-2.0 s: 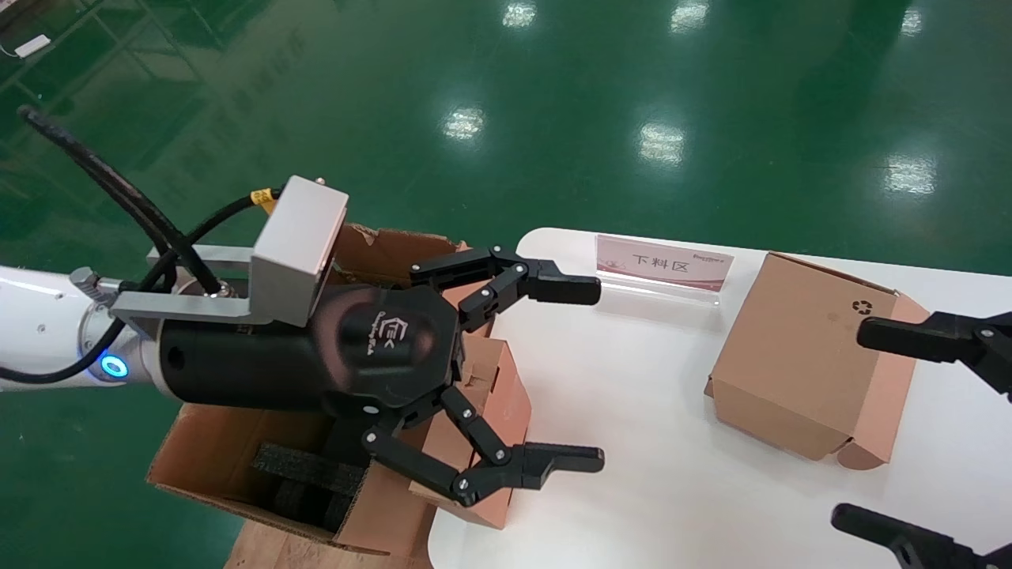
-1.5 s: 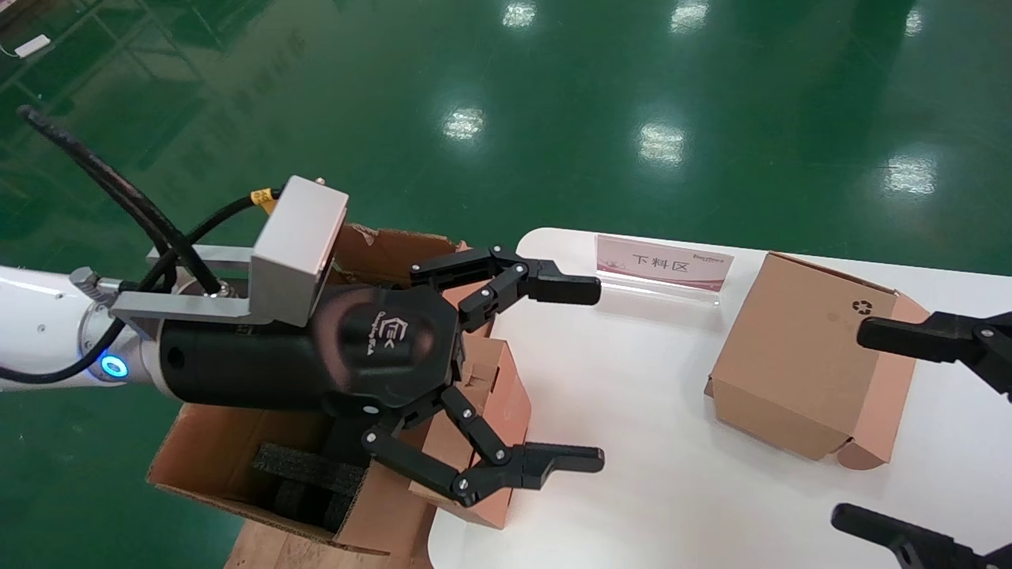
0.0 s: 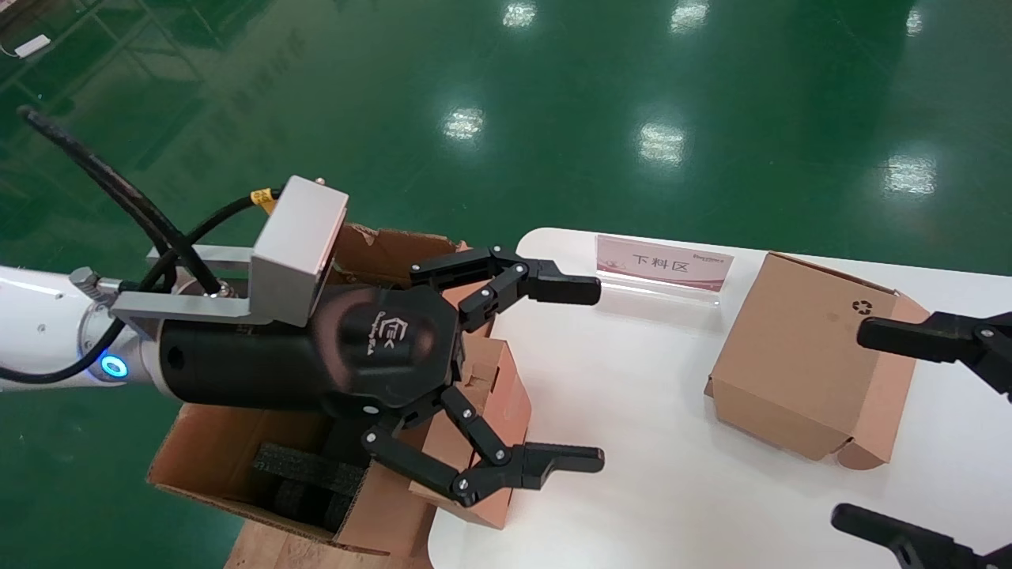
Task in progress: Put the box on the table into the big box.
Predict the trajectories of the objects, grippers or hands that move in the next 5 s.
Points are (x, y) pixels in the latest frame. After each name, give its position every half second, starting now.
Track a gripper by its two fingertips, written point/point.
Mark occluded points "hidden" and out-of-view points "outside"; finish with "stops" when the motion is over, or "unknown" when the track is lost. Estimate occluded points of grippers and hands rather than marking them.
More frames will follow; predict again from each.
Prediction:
robot's left gripper: (583, 459)/(586, 313) (583, 459)/(586, 313) (583, 459)/(586, 313) (583, 459)/(586, 313) (578, 453)/(578, 318) (532, 405)/(526, 308) (481, 379)/(471, 303) (470, 368)/(453, 302) (446, 387)/(422, 326) (442, 399)/(411, 338) (472, 448)/(437, 384)

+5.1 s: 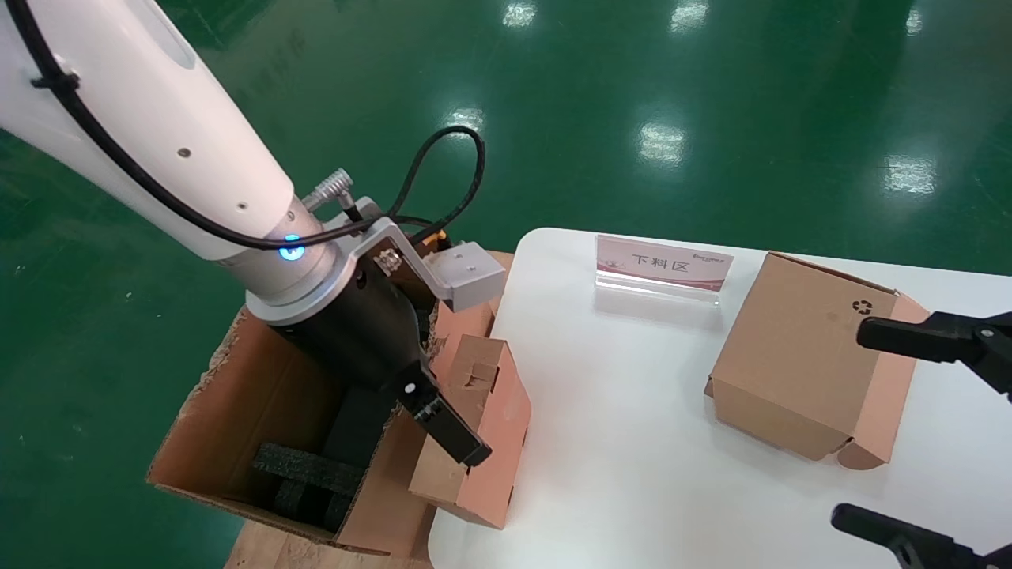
robot's left gripper: (475, 453)/(440, 389) (474, 460)/(437, 397) (471, 463)/(433, 402) (479, 461)/(436, 402) (489, 460)/(445, 405) (495, 462)/(449, 408) (495, 462)/(450, 408) (493, 460)/(453, 412) (486, 451)/(463, 424) (480, 445)/(469, 432) (479, 437)/(469, 425)
robot's right gripper: (963, 549)/(973, 366) (963, 549)/(973, 366) (963, 549)/(973, 366) (963, 549)/(973, 366) (963, 549)/(973, 366) (963, 549)/(973, 366) (964, 549)/(973, 366) (965, 546)/(975, 362) (965, 541)/(973, 338) (959, 541)/(966, 327) (958, 539)/(965, 324)

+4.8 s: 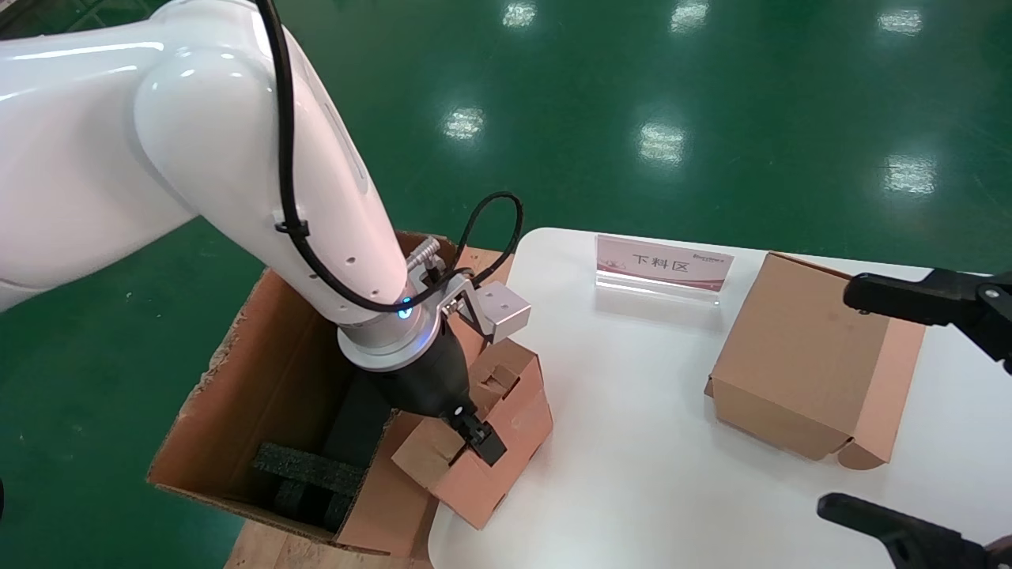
small narrow cardboard box: (478, 431) (474, 408) (451, 218) (377, 210) (303, 202) (270, 230) (265, 280) (260, 331) (261, 348) (268, 342) (271, 350)
robot's left gripper: (480, 444)/(470, 432) (473, 389)/(463, 379) (444, 224)/(432, 216) (362, 61)/(348, 54) (296, 145)/(284, 139) (247, 292)/(237, 287) (225, 344)/(215, 339) (254, 344)/(244, 340) (266, 342)/(258, 338) (268, 337)/(259, 334) (270, 348)/(262, 344)
robot's right gripper: (958, 540)/(965, 325) (949, 526)/(957, 328) (922, 482)/(931, 348) (905, 431)/(910, 382) (904, 410)/(905, 400) (904, 410)/(905, 401) (905, 432)/(910, 382) (921, 480)/(930, 349) (947, 523)/(956, 329) (958, 537)/(965, 323) (959, 539)/(966, 323)

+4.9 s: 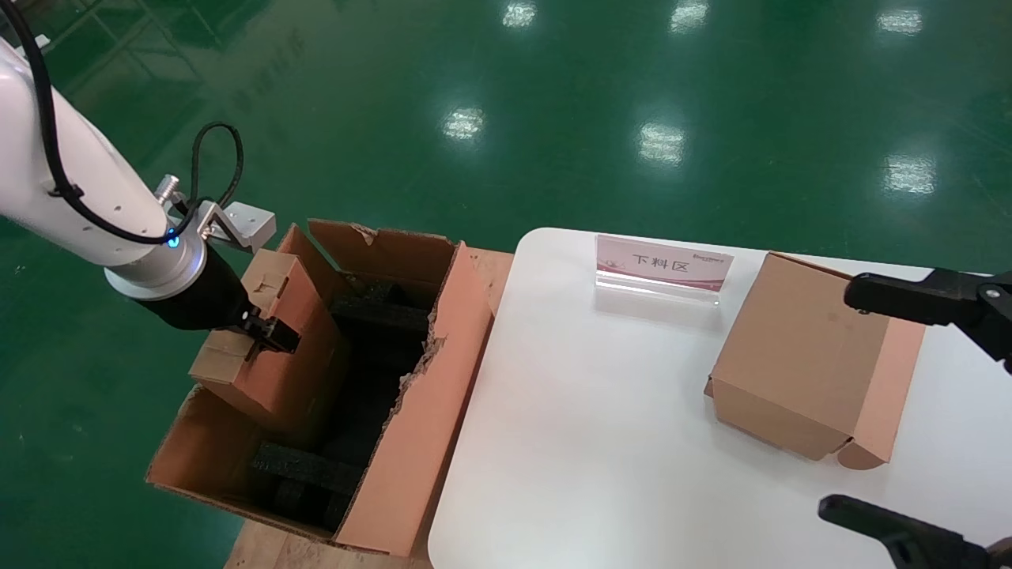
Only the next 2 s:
small narrow cardboard box: (270, 348) (272, 359) (270, 367) stops
robot's left gripper: (270, 344)/(261, 341) (271, 360)/(262, 357) (267, 372)/(259, 369) stops

